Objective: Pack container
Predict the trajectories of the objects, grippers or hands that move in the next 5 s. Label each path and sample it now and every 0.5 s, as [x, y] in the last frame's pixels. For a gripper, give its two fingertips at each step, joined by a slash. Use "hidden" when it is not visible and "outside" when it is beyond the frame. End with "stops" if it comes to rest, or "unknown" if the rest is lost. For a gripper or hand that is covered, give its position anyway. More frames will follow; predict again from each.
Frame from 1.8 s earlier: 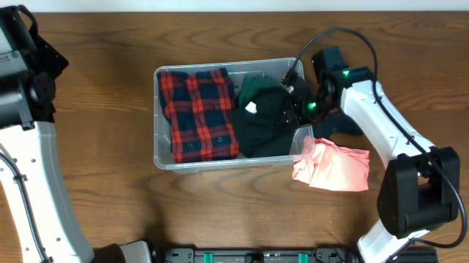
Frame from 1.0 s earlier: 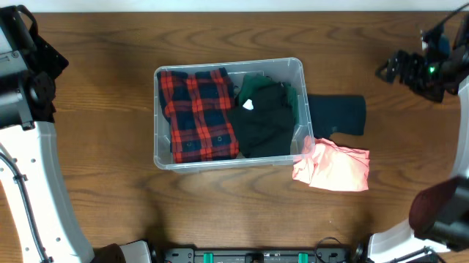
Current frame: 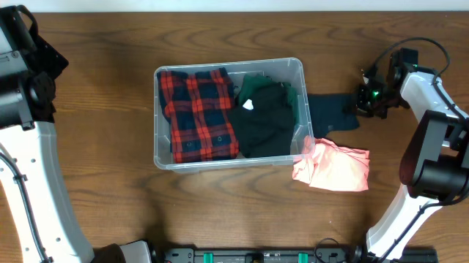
dark navy folded garment: [333, 113] [341, 94] [318, 23] [248, 73] [248, 84] stops
pink folded garment: [332, 166] [332, 166] [332, 166] [332, 166] [332, 166] [332, 166] [332, 166] [332, 166] [346, 139] [369, 94] [314, 89]
robot's right gripper: [346, 110]/[346, 110] [360, 77]/[360, 77] [338, 18]/[338, 18] [270, 71]/[270, 71] [270, 73]/[282, 75] [325, 48]/[349, 49] [401, 107]/[429, 129] [357, 155]/[382, 175] [352, 172]/[356, 176] [383, 102]/[383, 102] [313, 36]/[313, 36]

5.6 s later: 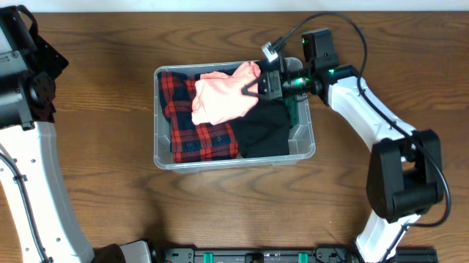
robot's right gripper: [244, 93]/[244, 93] [254, 111]/[264, 109] [268, 76]/[298, 55] [279, 63]/[312, 42] [328, 73]/[375, 48] [342, 88]/[396, 66] [341, 158]/[391, 139] [338, 159]/[384, 145] [326, 156]/[366, 144] [325, 156]/[365, 145] [322, 159]/[360, 148]

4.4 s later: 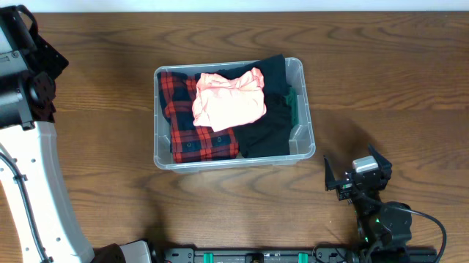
robot's left gripper: outside/[36, 55] outside/[36, 55] [48, 97]/[83, 66] [38, 92]/[89, 71] [89, 127]/[140, 123] [114, 163]/[157, 162] [123, 165]/[163, 163] [130, 162]/[167, 159] stops

